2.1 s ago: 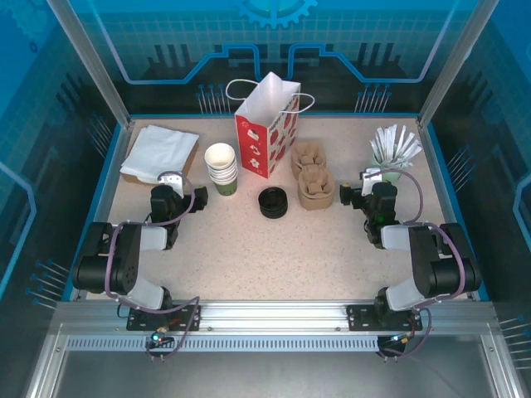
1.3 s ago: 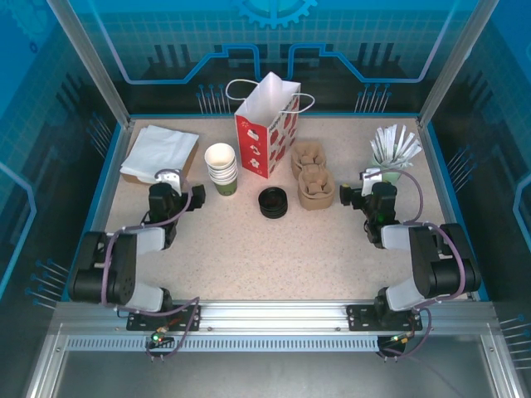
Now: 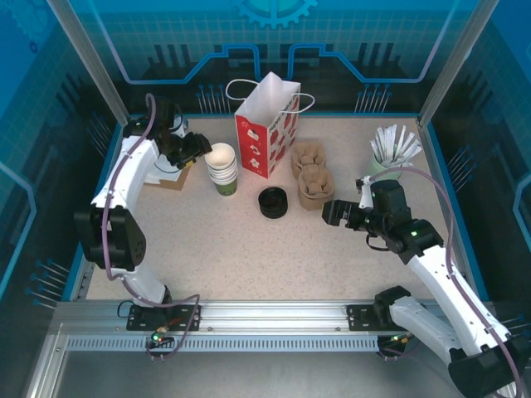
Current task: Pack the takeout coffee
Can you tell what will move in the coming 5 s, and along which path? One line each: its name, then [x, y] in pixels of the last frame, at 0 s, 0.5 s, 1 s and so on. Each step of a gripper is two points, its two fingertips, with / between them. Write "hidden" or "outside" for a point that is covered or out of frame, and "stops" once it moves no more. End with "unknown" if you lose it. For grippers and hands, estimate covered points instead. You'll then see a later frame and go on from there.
green paper cup: [222, 162] [224, 160] [232, 149] [230, 142] [233, 168] [243, 215] [259, 229] [274, 235] stops
stack of paper cups: [223, 172] [225, 172] [240, 166] [243, 164] stops
robot's left gripper: [195, 160]/[208, 153] [208, 159]/[211, 157] [217, 153]/[218, 152] [215, 140]/[217, 139] [192, 136]/[194, 135] [219, 212]/[221, 211] [251, 228]/[254, 229] [254, 226]/[268, 227] [228, 191]/[259, 189] [204, 205]/[231, 196] [202, 211]/[228, 198]
robot's right gripper: [326, 209]/[352, 212] [327, 208]/[354, 212] [327, 208]/[354, 213] [327, 210]/[356, 214] [324, 205]/[352, 207] [314, 202]/[342, 203] [317, 200]/[347, 201] [320, 200]/[350, 201] [318, 197]/[348, 197] [298, 194]/[321, 191] [273, 193]/[289, 190]

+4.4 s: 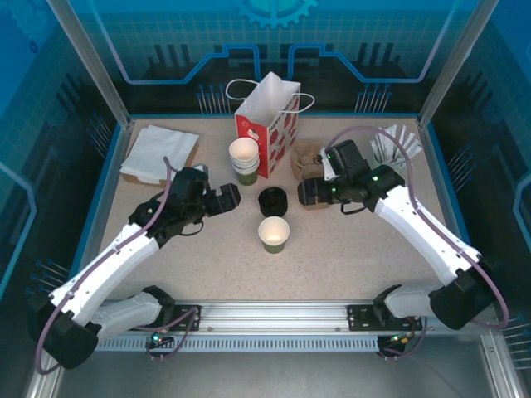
black plastic lid: [273, 200] [273, 200] [273, 200] [273, 200] [272, 201] [272, 194] [272, 186] [281, 183] [292, 181] stops
robot's left gripper: [206, 202]/[234, 193] [202, 211]/[228, 198] [201, 211]/[227, 198] [201, 210]/[227, 198] [201, 210]/[227, 198] [201, 210]/[227, 198] [206, 204]/[232, 192] [245, 180]/[265, 172] [276, 178]/[294, 173] [284, 177]/[294, 175] [287, 179]/[292, 179]
robot's right gripper: [303, 194]/[328, 192] [275, 193]/[291, 189] [276, 198]/[288, 195] [279, 200]/[288, 197] [282, 199]/[287, 198] [282, 197]/[286, 196] [282, 185]/[286, 184] [302, 178]/[305, 177] stops

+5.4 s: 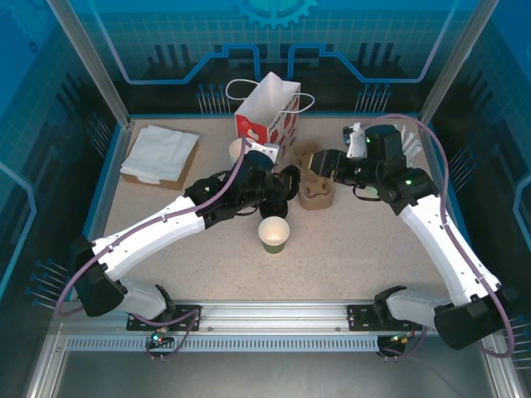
black plastic lid: [289, 182] [289, 180] [290, 179] [293, 176] [302, 169] [310, 161] [310, 158] [304, 157] [300, 158] [299, 158] [293, 171]
robot's left gripper: [281, 179]/[286, 180] [280, 175]/[286, 176] [283, 175]/[289, 177] [283, 177]/[289, 179] [279, 176]/[289, 180] [237, 162]/[264, 165] [260, 171]/[272, 149] [288, 168]/[294, 144] [294, 168]/[300, 146] [296, 166]/[300, 147] [293, 170]/[299, 152]
robot's right gripper: [311, 162]/[323, 167] [307, 158]/[307, 175] [297, 157]/[296, 172] [294, 159]/[294, 168] [291, 160]/[292, 164] [307, 152]/[307, 154] [304, 157]/[305, 157] [301, 163]/[301, 162] [297, 166]/[297, 165] [296, 167]/[296, 166] [296, 175]/[296, 167]

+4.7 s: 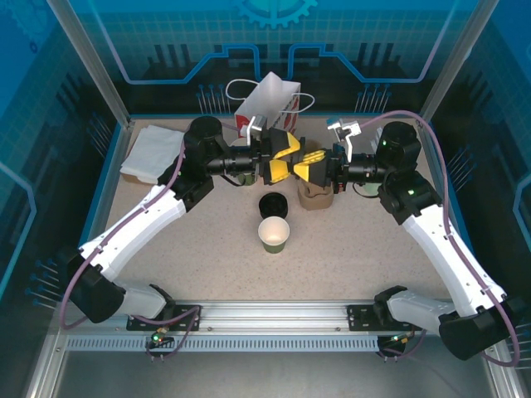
black plastic lid: [299, 158] [289, 180] [279, 202] [269, 224] [272, 229] stops
robot's left gripper: [296, 166]/[300, 147] [285, 173]/[295, 158] [256, 201]/[275, 196] [256, 219]/[277, 221] [260, 225]/[282, 228] [260, 226]/[283, 230] [260, 227]/[284, 231] [261, 227]/[286, 231] [260, 225]/[288, 231] [242, 214]/[265, 210] [249, 232]/[266, 224]
robot's right gripper: [296, 168]/[296, 166] [296, 181]/[298, 168] [316, 183]/[340, 181] [325, 206]/[353, 211] [326, 207]/[354, 213] [325, 206]/[353, 212] [325, 207]/[353, 213] [324, 207]/[352, 213] [323, 208]/[351, 214] [298, 211]/[319, 210] [281, 227]/[296, 225]

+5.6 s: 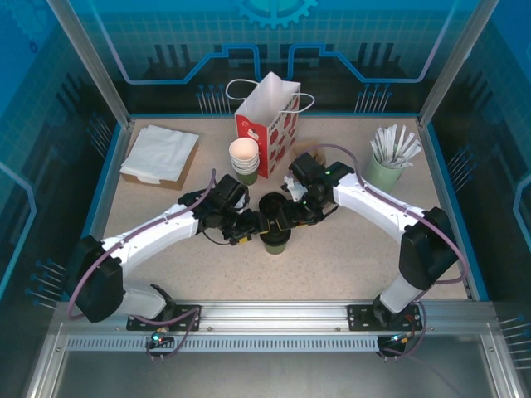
robot's left gripper: [251, 238]/[266, 231] [253, 238]/[267, 232] [256, 238]/[266, 233] [254, 237]/[267, 231] [250, 235]/[268, 227] [250, 236]/[268, 228] [251, 237]/[268, 229] [251, 237]/[268, 230] [251, 237]/[268, 230] [251, 237]/[269, 229] [238, 223]/[261, 209]
robot's right gripper: [283, 228]/[294, 226] [284, 229]/[292, 227] [284, 229]/[292, 228] [282, 228]/[292, 226] [283, 225]/[296, 222] [280, 237]/[295, 234] [280, 239]/[294, 236] [281, 240]/[294, 237] [282, 241]/[295, 239] [283, 235]/[299, 231] [282, 233]/[310, 222]

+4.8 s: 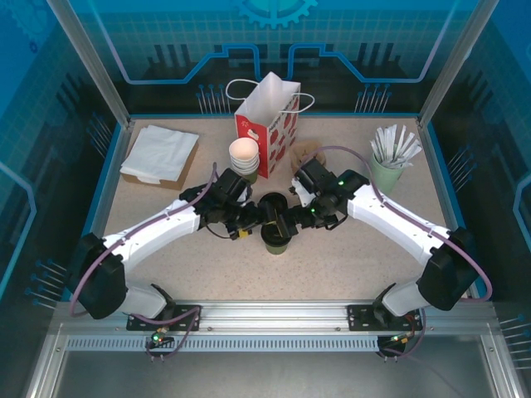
green paper cup: [276, 236] [276, 236] [276, 236] [276, 236] [277, 236] [304, 231] [346, 217] [358, 211] stops
black plastic lid: [276, 232] [276, 232] [276, 232] [276, 232] [277, 232] [305, 228] [347, 212] [359, 205] stops
robot's left gripper: [251, 231]/[273, 221] [214, 220]/[235, 202] [211, 226]/[233, 208] [211, 228]/[233, 210] [211, 228]/[233, 210] [211, 228]/[233, 210] [210, 224]/[233, 207] [210, 224]/[233, 207] [210, 222]/[234, 205] [207, 208]/[231, 191] [206, 190]/[230, 173]
robot's right gripper: [285, 231]/[313, 224] [270, 236]/[297, 222] [267, 241]/[293, 225] [266, 242]/[291, 226] [267, 244]/[289, 229] [283, 244]/[305, 231] [338, 216]/[363, 215] [345, 210]/[372, 209] [347, 207]/[377, 207] [358, 189]/[388, 190] [334, 179]/[351, 180]

